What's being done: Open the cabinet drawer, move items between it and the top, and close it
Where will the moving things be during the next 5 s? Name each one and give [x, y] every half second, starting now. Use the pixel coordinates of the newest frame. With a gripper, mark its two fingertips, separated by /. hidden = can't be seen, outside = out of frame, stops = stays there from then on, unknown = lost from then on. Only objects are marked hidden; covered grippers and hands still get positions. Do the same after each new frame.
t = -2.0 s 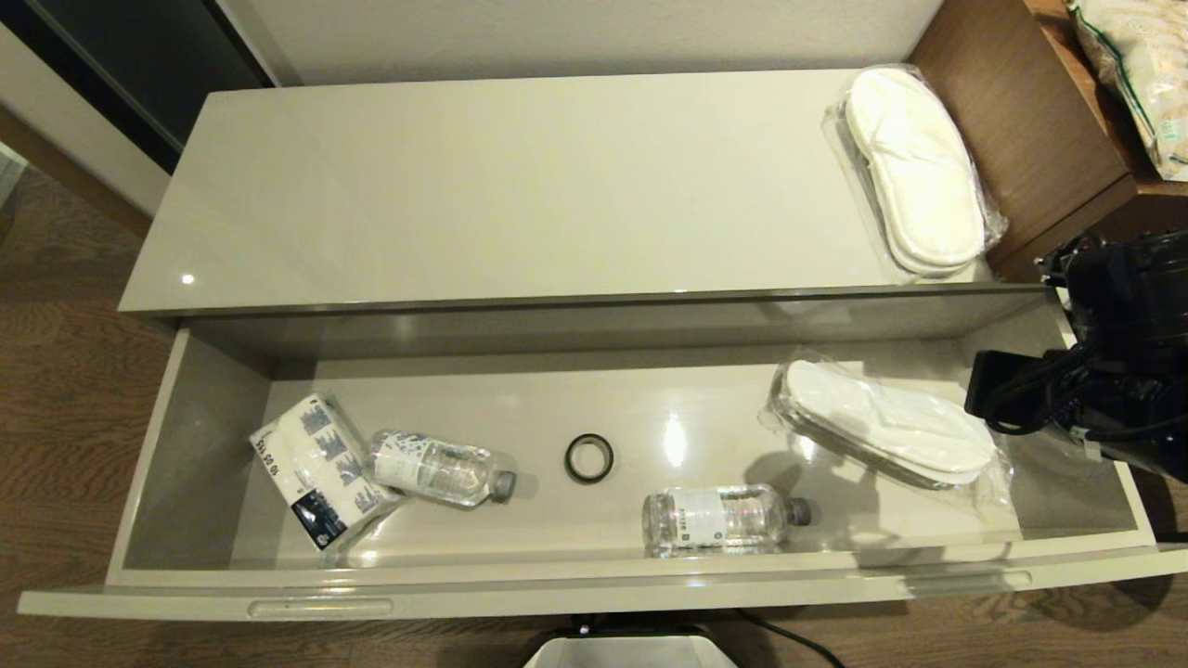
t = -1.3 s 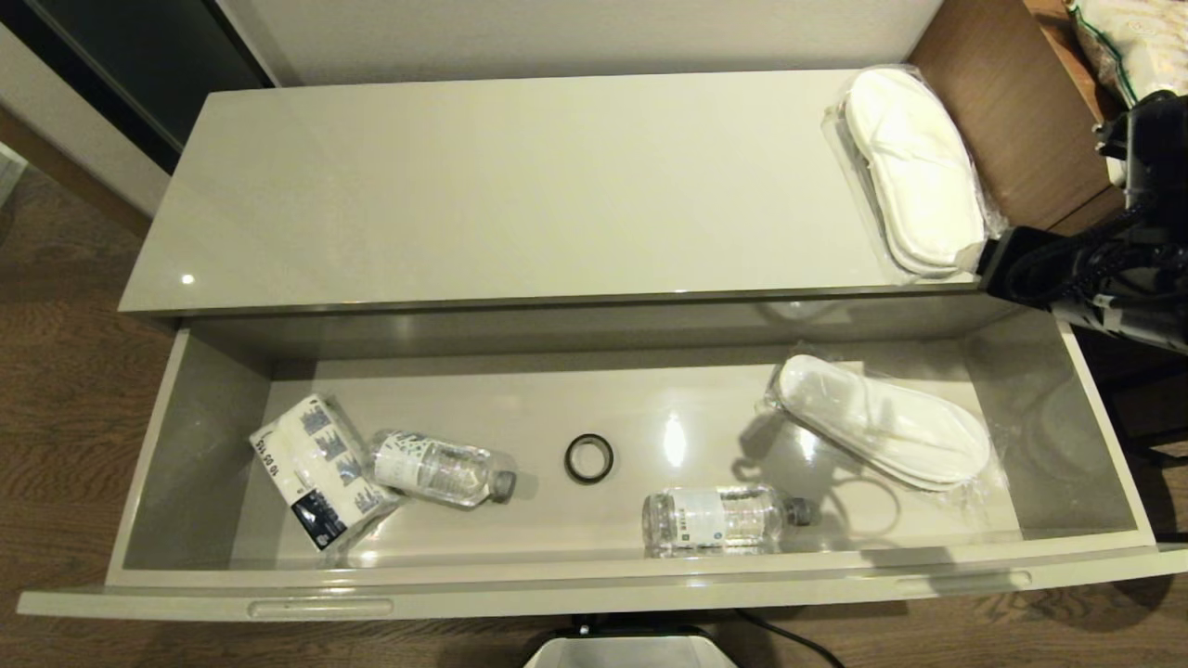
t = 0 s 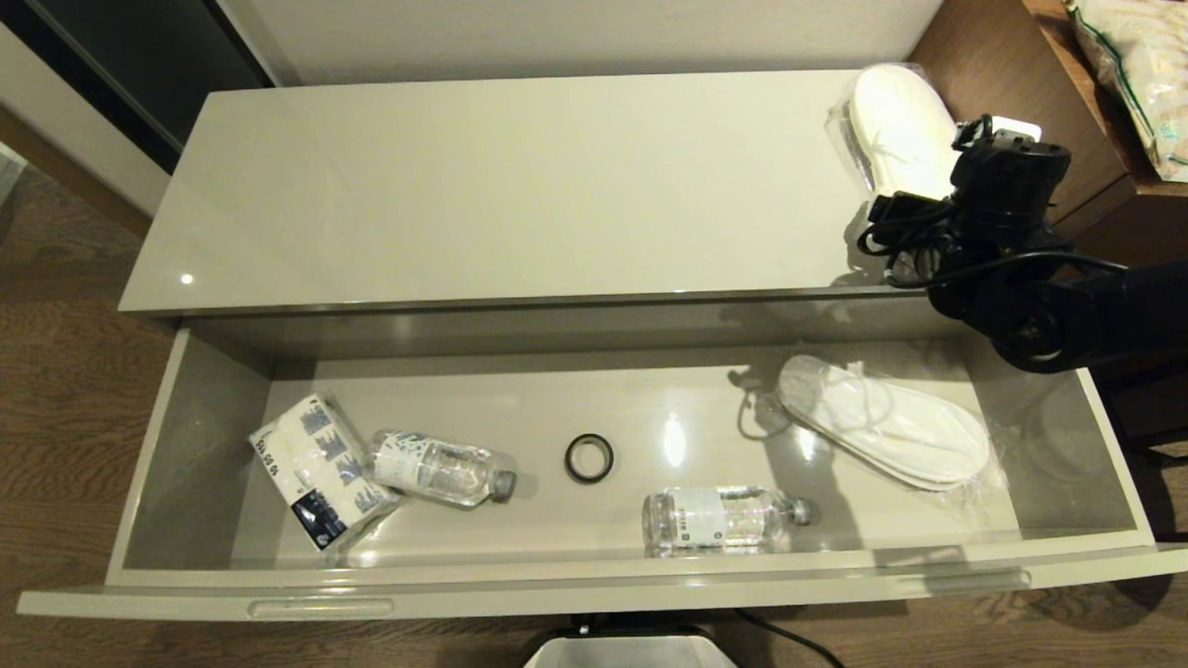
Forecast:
wrapped white slippers: [913, 171] [910, 175] [915, 189] [955, 203] [986, 296] [974, 374] [884, 351] [823, 383] [797, 411] [788, 421] [792, 421]
robot's right gripper: [895, 196]/[988, 221] [898, 231]/[967, 248] [905, 235]/[958, 250] [927, 263]/[960, 273] [956, 358]/[975, 363] [957, 448]/[977, 453] [859, 406]/[876, 410] [788, 449]/[802, 451] [780, 494]/[793, 496] [769, 499]/[806, 503] [769, 492]/[843, 496]

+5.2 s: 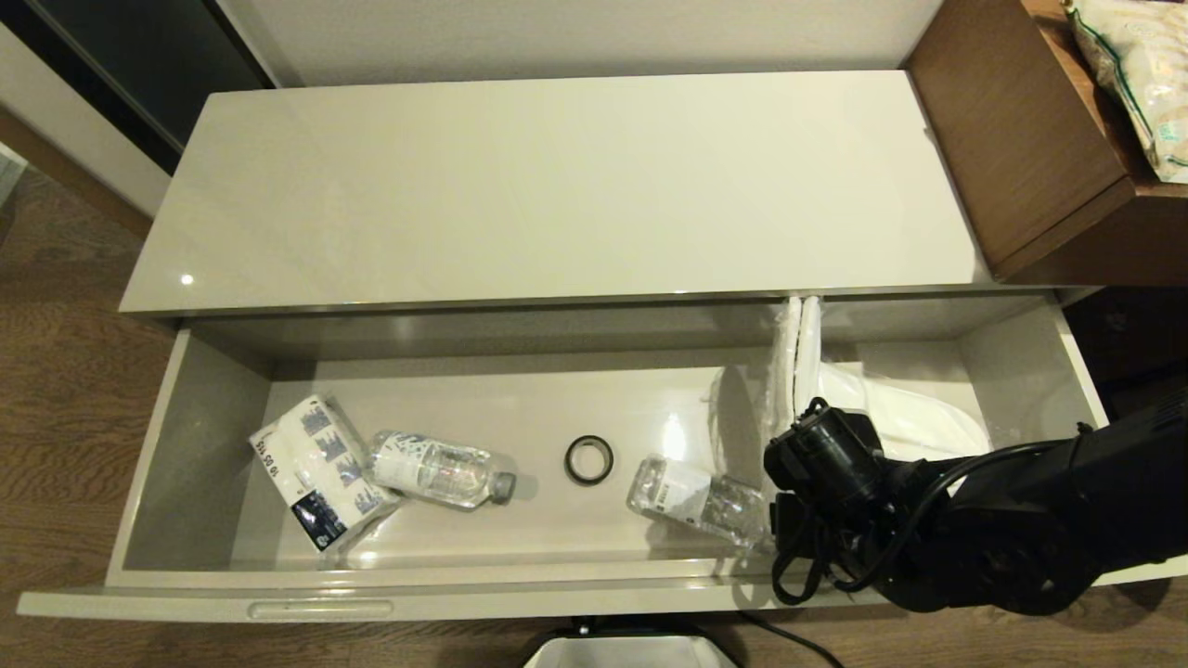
robot's right gripper: [780, 498]/[864, 507] [790, 383]/[880, 407] [807, 362]/[897, 390] [835, 353]/[930, 381] [921, 344]/[1015, 366] outside outside outside outside outside outside

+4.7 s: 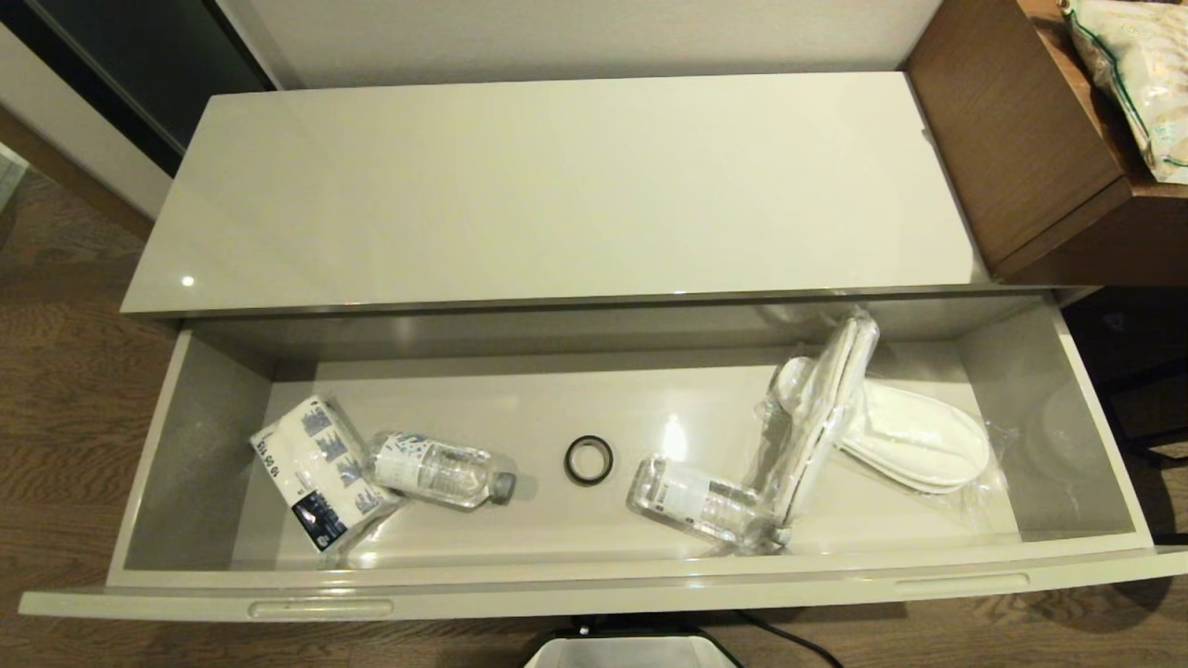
wrapped white slippers: [817, 429] [817, 429] [817, 429] [817, 429] [817, 429] [817, 429] [817, 429] [817, 429] [805, 373] [791, 302] hidden
wrapped white slippers: [884, 423] [884, 423] [884, 423] [884, 423] [884, 423] [884, 423] [884, 423] [884, 423] [871, 375] [856, 315] hidden
clear water bottle: [705, 505] [705, 505] [705, 505] [705, 505] [705, 505] [705, 505] [705, 505] [705, 505] [701, 445] [696, 371] hidden
glossy beige cabinet drawer: [620, 460] [620, 460] [620, 460] [620, 460] [620, 460] [620, 460] [620, 460] [620, 460] [618, 416] [615, 343] [613, 309]
robot's right gripper: outside outside outside outside [1153, 577]/[1156, 578] outside [976, 666]/[979, 666] [937, 619]/[940, 620] [924, 525]/[927, 527] [957, 366]/[959, 368] [1000, 325]/[1002, 327]

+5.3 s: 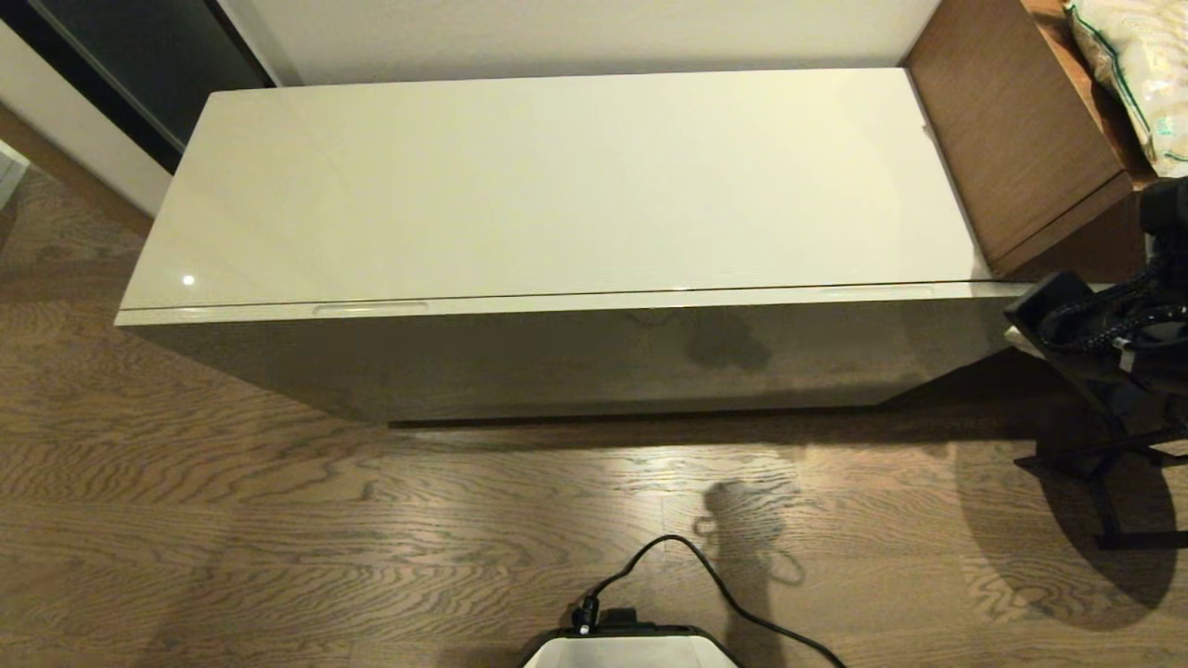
robot's right gripper: [1022, 323]/[1024, 325] [1152, 362]/[1155, 364] outside outside outside outside outside outside stops

